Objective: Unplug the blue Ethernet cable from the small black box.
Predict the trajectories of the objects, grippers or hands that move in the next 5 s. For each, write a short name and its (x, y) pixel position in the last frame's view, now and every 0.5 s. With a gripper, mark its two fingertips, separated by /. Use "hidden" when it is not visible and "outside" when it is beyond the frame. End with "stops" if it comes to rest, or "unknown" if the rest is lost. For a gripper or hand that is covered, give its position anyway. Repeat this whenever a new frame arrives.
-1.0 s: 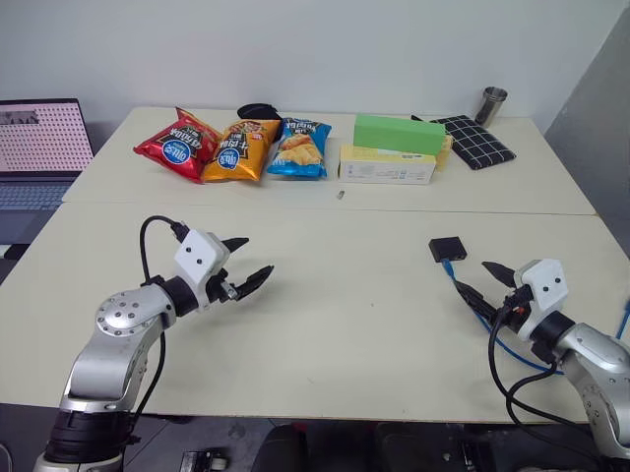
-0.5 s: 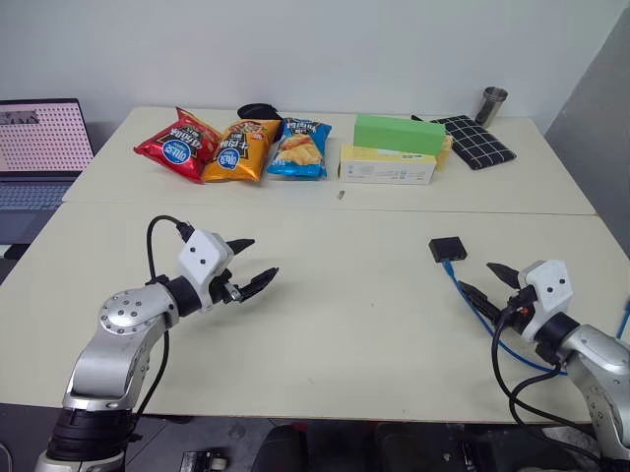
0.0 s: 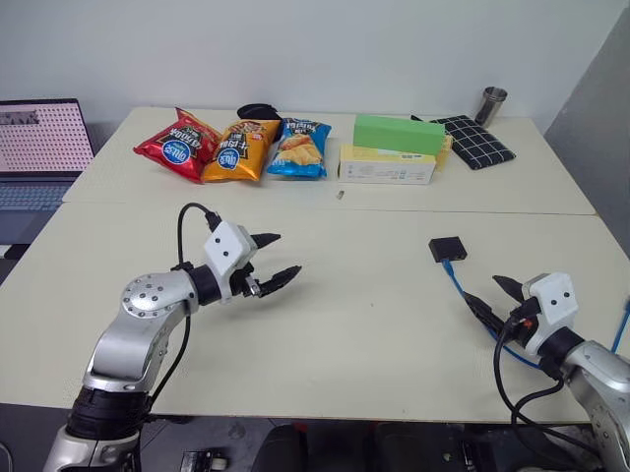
small black box: (448, 249) (448, 249) (448, 249) (377, 246) (340, 255) (337, 259) (337, 265) (339, 277) (339, 285) stops
blue Ethernet cable: (535, 365) (535, 365) (535, 365) (511, 317) (490, 302) (488, 303) (487, 306) (488, 313) (488, 317) stops
left gripper: (282, 236)/(302, 266) (308, 248)/(322, 283) (335, 261)/(343, 299) (331, 259)/(341, 287) (334, 251)/(342, 266) (340, 260)/(342, 265) (339, 265)/(341, 270) (341, 278)/(342, 284) (342, 286)/(342, 292) stops
right gripper: (491, 275)/(462, 291) (473, 272)/(454, 281) (455, 268)/(447, 271) (397, 261)/(394, 254) (367, 263)/(366, 255) (364, 267)/(362, 258) (363, 270)/(361, 268) (363, 275)/(359, 289) (360, 281)/(357, 303) (357, 288)/(357, 300) (356, 291)/(355, 303)

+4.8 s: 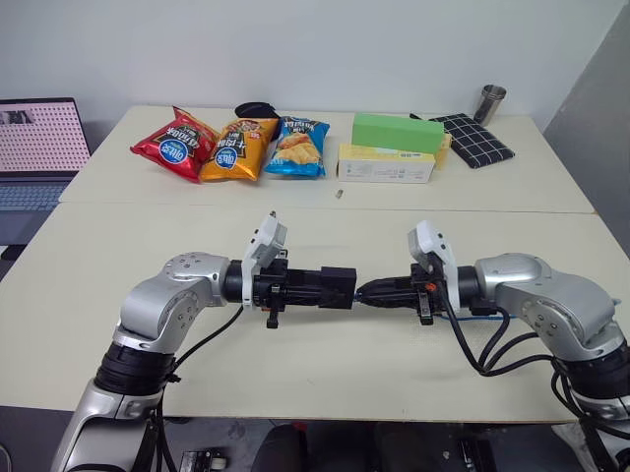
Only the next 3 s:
small black box: (338, 287) (339, 291) (340, 293) (340, 299) (315, 301) (309, 294) (290, 249)
blue Ethernet cable: (488, 318) (488, 318) (488, 320) (488, 322) (500, 318) (507, 303) (510, 291)
left gripper: (341, 288)/(341, 295) (342, 292)/(342, 299) (343, 294)/(343, 301) (342, 300)/(341, 307) (318, 302)/(317, 310) (313, 293)/(313, 301) (291, 246)/(296, 254)
right gripper: (355, 291)/(355, 299) (357, 291)/(355, 310) (356, 293)/(353, 316) (356, 305)/(354, 314) (377, 276)/(375, 283) (392, 233)/(389, 238) (385, 211)/(375, 235)

